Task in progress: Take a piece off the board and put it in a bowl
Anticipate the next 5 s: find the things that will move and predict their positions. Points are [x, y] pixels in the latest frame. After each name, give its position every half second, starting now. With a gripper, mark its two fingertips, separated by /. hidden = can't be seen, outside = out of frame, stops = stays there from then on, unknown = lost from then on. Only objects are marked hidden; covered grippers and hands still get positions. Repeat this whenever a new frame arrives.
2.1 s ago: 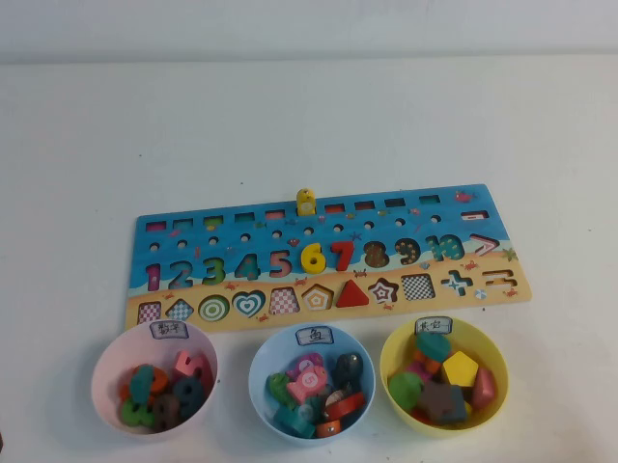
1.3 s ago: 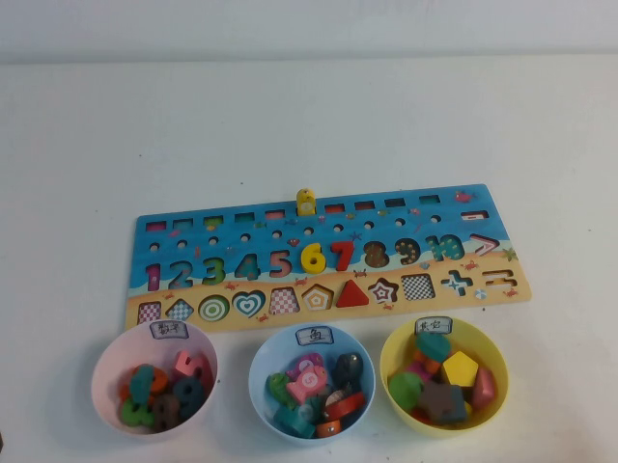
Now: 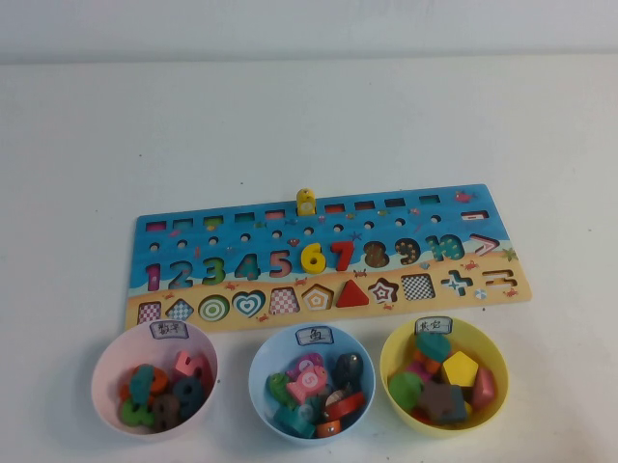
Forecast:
robot's left gripper: outside outside [29, 342]/[29, 342] [166, 280]/[166, 280] [306, 257]/[306, 257] [311, 254]/[336, 258] [295, 243]/[327, 247] [295, 261]/[326, 265] [296, 265]/[326, 268] [301, 263]/[323, 266] [302, 262]/[323, 266]

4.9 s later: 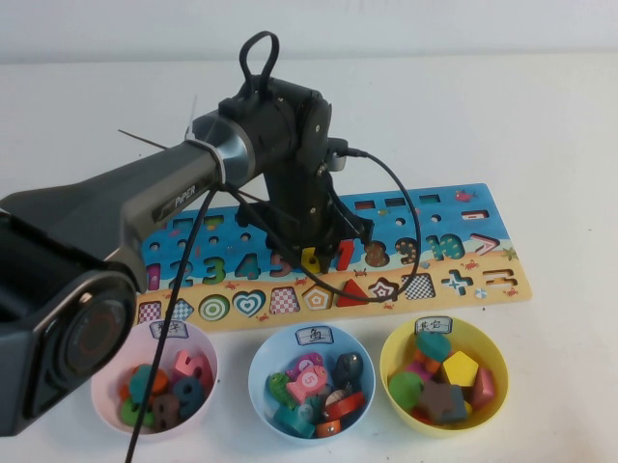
yellow number 6 piece: [312, 258] [301, 230] hidden hidden hidden hidden [160, 386] stops
robot's left gripper: [302, 263]/[323, 266] [291, 232]/[313, 236] [208, 240]/[234, 248] [146, 374]/[173, 381] [122, 388]/[150, 390] [137, 385]/[175, 391] [122, 343]/[141, 345] [76, 344]/[77, 344] [72, 353]/[72, 353] [72, 349]/[72, 349] outside

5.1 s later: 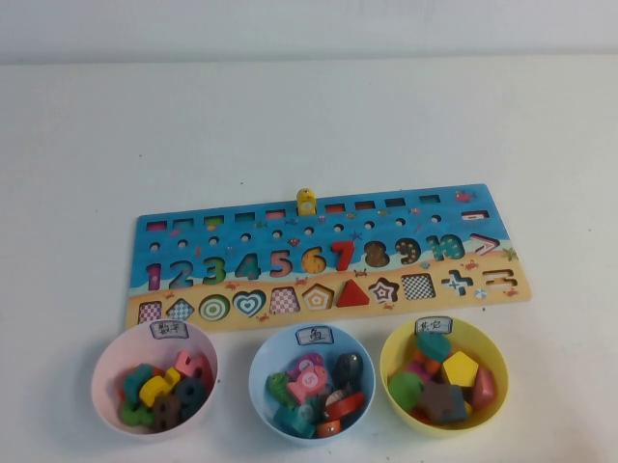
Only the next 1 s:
robot's left gripper: outside [8, 441]/[8, 441] [8, 446]/[8, 446]

